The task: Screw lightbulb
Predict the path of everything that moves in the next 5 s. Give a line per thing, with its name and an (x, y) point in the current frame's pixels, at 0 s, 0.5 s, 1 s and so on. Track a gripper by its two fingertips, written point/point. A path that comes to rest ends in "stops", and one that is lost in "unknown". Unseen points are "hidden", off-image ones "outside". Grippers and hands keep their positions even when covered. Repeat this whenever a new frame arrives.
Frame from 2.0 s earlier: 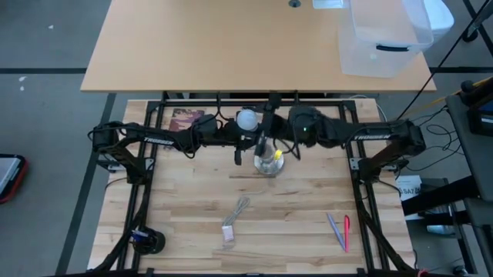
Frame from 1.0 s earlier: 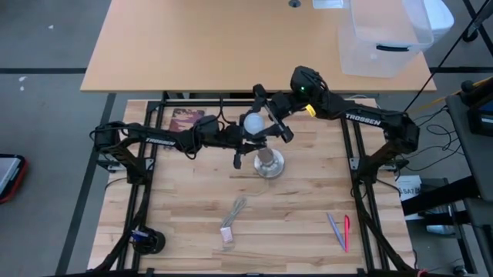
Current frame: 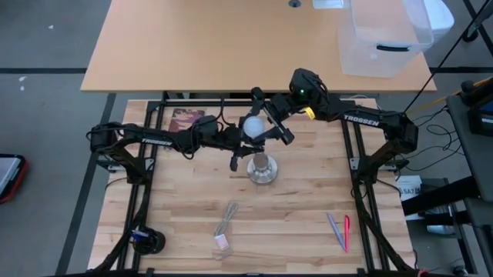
robot's right gripper: (254, 138)/(243, 122) (246, 140)/(238, 124) (239, 140)/(234, 123) (240, 136)/(237, 116) (252, 128)/(254, 104) (250, 135)/(258, 113) (236, 124)/(251, 107) (236, 122)/(247, 109) (235, 135)/(239, 119) (244, 138)/(239, 123) (252, 141)/(242, 127)

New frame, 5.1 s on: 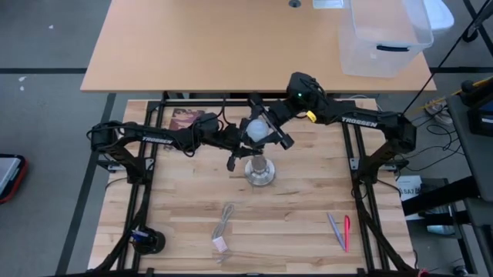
robot's right gripper: (253, 143)/(242, 129) (256, 150)/(243, 137) (251, 143)/(236, 127) (260, 136)/(246, 115) (251, 139)/(246, 116) (244, 133)/(253, 112) (237, 129)/(250, 111) (237, 129)/(246, 115) (235, 137)/(240, 120) (241, 142)/(236, 126) (253, 145)/(243, 130)

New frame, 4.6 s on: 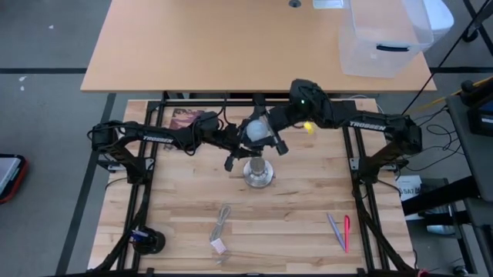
white light bulb: (257, 132) (256, 135) (259, 138) (264, 125) (272, 121) (281, 131) (289, 141) hidden hidden hidden hidden
robot's right gripper: (246, 143)/(239, 127) (253, 146)/(243, 131) (254, 153)/(241, 139) (260, 144)/(246, 129) (255, 110)/(251, 94) (267, 103)/(272, 95) (278, 135)/(285, 131) (277, 150)/(285, 146) (277, 162)/(286, 158) (275, 165)/(284, 160) (275, 166)/(284, 161)

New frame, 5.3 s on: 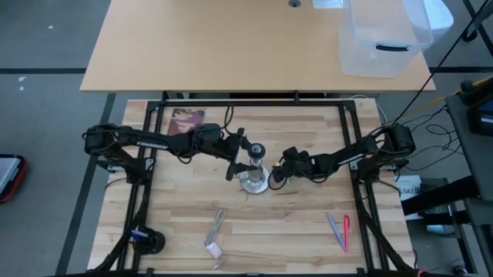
robot's left gripper: (260, 152)/(257, 169) (249, 145)/(244, 164) (224, 130)/(225, 148) (197, 134)/(197, 135) (199, 144)/(199, 144) (195, 149)/(195, 149) stops
robot's right gripper: (274, 167)/(284, 161) (269, 165)/(281, 156) (281, 143)/(293, 133) (302, 132)/(303, 132) (308, 154)/(308, 154) (311, 157)/(311, 157) (310, 159)/(310, 159) (309, 162)/(309, 162) (310, 154)/(310, 154) stops

